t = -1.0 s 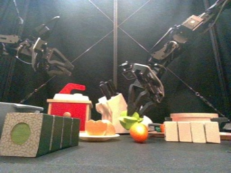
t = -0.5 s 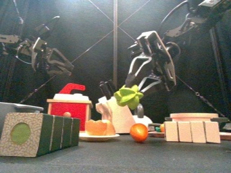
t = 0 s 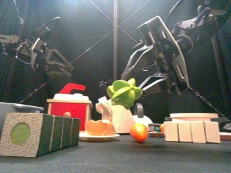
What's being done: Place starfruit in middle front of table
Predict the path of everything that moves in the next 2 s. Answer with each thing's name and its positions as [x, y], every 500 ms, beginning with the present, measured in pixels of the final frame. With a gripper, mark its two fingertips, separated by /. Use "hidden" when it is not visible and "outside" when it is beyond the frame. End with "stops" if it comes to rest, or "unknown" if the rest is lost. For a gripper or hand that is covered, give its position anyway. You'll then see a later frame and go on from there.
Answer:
green starfruit: [125, 93] [132, 87] [132, 91] [144, 96] [139, 111]
right gripper: [117, 88]/[130, 95] [125, 81]/[139, 90] [126, 86]/[137, 92] [135, 92]/[150, 99] [131, 106]/[147, 112]

